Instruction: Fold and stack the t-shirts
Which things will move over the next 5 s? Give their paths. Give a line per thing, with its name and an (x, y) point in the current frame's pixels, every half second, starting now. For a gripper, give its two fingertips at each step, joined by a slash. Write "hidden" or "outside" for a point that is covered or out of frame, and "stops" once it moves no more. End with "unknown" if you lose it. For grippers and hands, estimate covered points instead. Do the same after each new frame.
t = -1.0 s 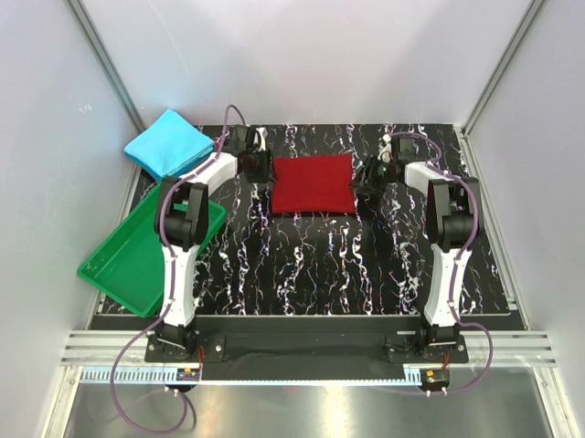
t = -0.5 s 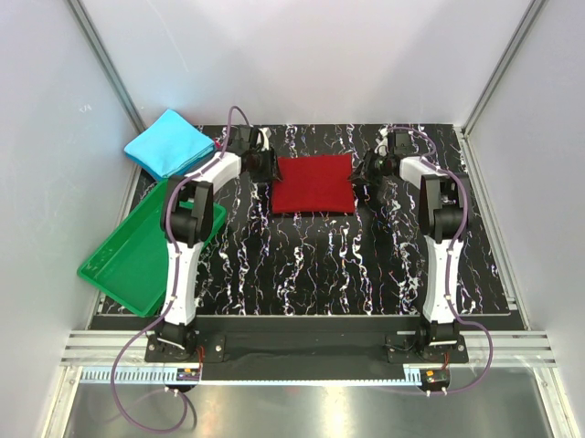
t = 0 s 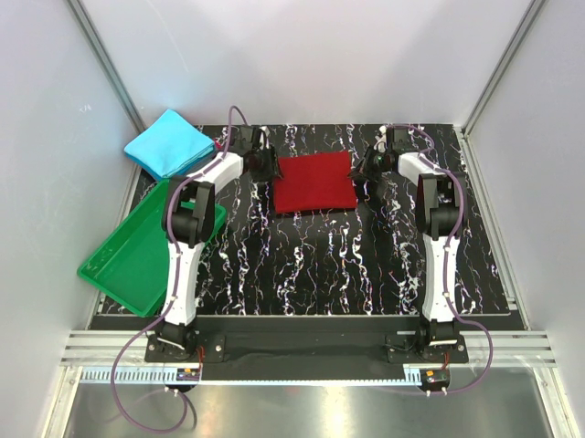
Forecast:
folded red t-shirt: (314, 183) (314, 183) (314, 183) (299, 181) (267, 174) (232, 160) (205, 149) (186, 144) (168, 138) stops
left gripper: (282, 176)/(277, 178) (280, 172)/(275, 174) (278, 167)/(275, 169) (269, 162)/(266, 164) (247, 152)/(243, 154) (219, 135)/(215, 138) (198, 121)/(194, 124) (185, 109)/(181, 111) (172, 96)/(168, 99) (165, 100)/(161, 103) (160, 107)/(155, 109)
right gripper: (349, 172)/(354, 178) (349, 172)/(354, 178) (360, 163)/(373, 175) (365, 165)/(382, 180) (364, 168)/(384, 183) (363, 165)/(383, 181) (363, 163)/(383, 179) (364, 161)/(384, 178) stops

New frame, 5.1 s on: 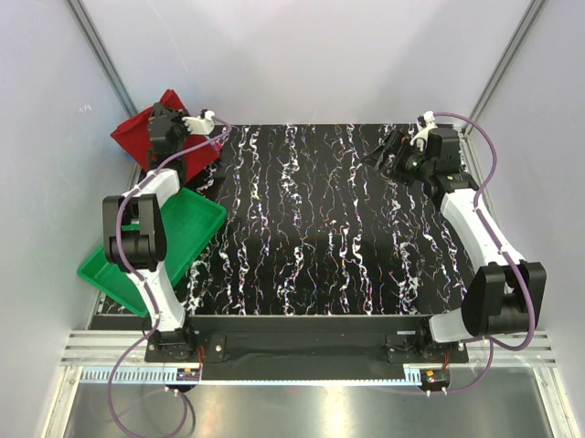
left gripper: (159, 108)/(154, 109) (149, 97)/(144, 100) (141, 98)/(137, 101) (151, 104)/(146, 107) (148, 104)/(143, 107) (155, 102)/(143, 104) (202, 99)/(186, 100) (273, 127)/(267, 149) (291, 188)/(270, 205) (293, 192)/(268, 212) (292, 192)/(266, 213)
right gripper: (365, 159)/(385, 176) (363, 163)/(383, 179) (363, 165)/(383, 181) (363, 165)/(383, 181) (362, 167)/(382, 183) (362, 167)/(382, 182) (365, 166)/(385, 181) (375, 176)/(394, 189) (376, 194)/(394, 207) (380, 193)/(398, 209) (380, 193)/(399, 210)

